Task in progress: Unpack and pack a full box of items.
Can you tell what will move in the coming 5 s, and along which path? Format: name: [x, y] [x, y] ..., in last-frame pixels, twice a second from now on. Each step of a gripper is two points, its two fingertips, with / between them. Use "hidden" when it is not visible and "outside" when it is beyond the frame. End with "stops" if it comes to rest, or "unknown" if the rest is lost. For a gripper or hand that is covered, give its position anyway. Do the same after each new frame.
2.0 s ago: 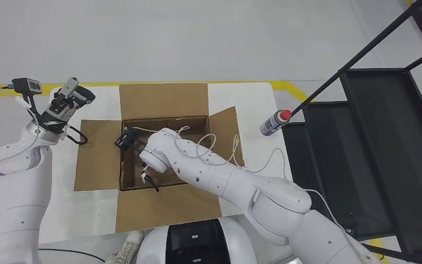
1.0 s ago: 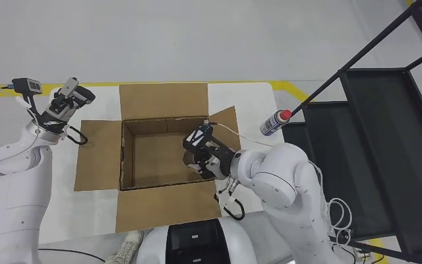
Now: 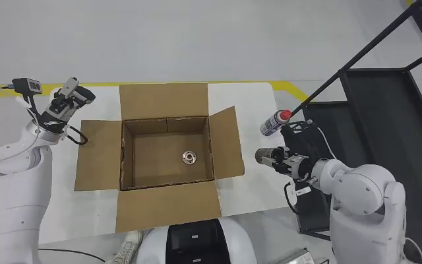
robot's right gripper: [261, 159]/[274, 155] [256, 164]/[268, 162] [257, 159]/[269, 158] [254, 160]/[266, 160] [247, 159]/[277, 160] [246, 160]/[281, 156] [224, 148]/[262, 128] [167, 178]/[195, 143] [159, 175]/[188, 147] stops

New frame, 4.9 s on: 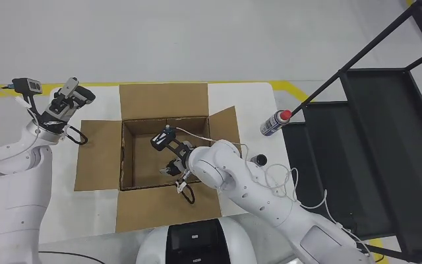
silver metal flange: hidden hidden hidden [189, 157] [189, 157] [189, 157] [188, 157] [185, 159] [185, 159] [185, 160] [209, 166]
robot's right gripper: [159, 175]/[188, 147] [160, 175]/[188, 147] [170, 168]/[194, 144] [180, 164]/[194, 149] [185, 163]/[194, 154] [184, 162]/[192, 154] [185, 158]/[189, 154] [181, 160]/[186, 154] [179, 161]/[183, 155] [179, 161]/[183, 155] [212, 163]/[218, 158]

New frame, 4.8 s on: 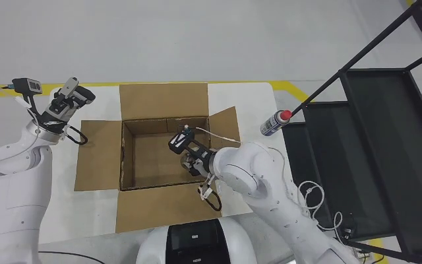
silver metal flange: [189, 161] [231, 172] [274, 182] [273, 181] [269, 179] stops
robot's right gripper: [186, 164]/[191, 158] [247, 155]/[253, 151] [274, 182]/[280, 180] [268, 180]/[274, 179] [266, 179]/[272, 179] [263, 178]/[293, 179] [258, 184]/[289, 182] [257, 180]/[282, 180] [257, 180]/[278, 180] [267, 179]/[272, 179] [267, 179]/[272, 178]

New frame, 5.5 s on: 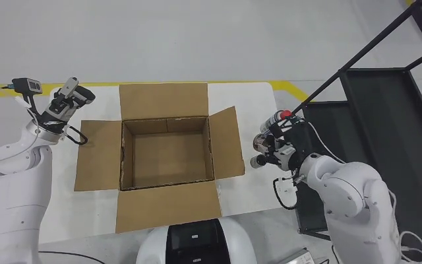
dark metal cylindrical sleeve: [258, 161] hidden [258, 161] [258, 161] [258, 161] hidden [258, 161] [258, 161] [258, 161] [259, 153] [260, 144]
silver metal flange: [262, 143] [206, 141] hidden hidden hidden hidden [182, 156] stops
robot's right gripper: [258, 146]/[263, 143] [203, 145]/[208, 141] [183, 155]/[187, 151] [181, 159]/[185, 155] [171, 161]/[190, 143] [181, 167]/[215, 136] [236, 160]/[272, 144] [245, 169]/[275, 160] [243, 166]/[273, 160] [242, 164]/[270, 161] [252, 163]/[264, 162]

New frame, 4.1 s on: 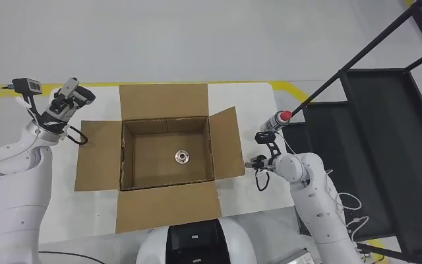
dark metal cylindrical sleeve: [258, 161] [260, 151] [261, 142] [262, 132] [209, 139] [178, 143] hidden hidden [165, 155] stops
robot's right gripper: [244, 165]/[274, 161] [243, 164]/[268, 162] [254, 163]/[266, 162] [254, 138]/[269, 132] [193, 143]/[206, 131] [168, 161]/[179, 149] [159, 162]/[170, 151] [156, 163]/[173, 148] [143, 166]/[175, 136] [198, 150]/[228, 120] [244, 138]/[274, 117]

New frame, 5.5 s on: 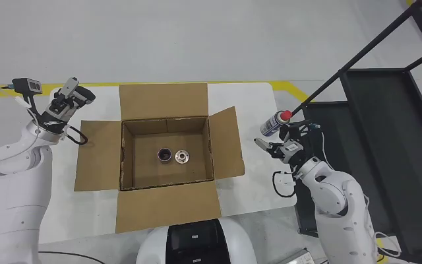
spray can with red cap: [275, 123] [275, 123] [275, 123] [275, 123] [273, 119] [270, 113] [268, 106] [246, 111] [212, 123] [179, 135] [158, 146]
robot's right gripper: [253, 141]/[282, 128] [254, 137]/[284, 125] [261, 138]/[293, 130] [259, 132]/[289, 128] [260, 124]/[290, 121] [263, 120]/[284, 119] [268, 108]/[284, 105] [208, 120]/[221, 107] [164, 136]/[176, 130] [164, 135]/[177, 130] [143, 138]/[158, 133]

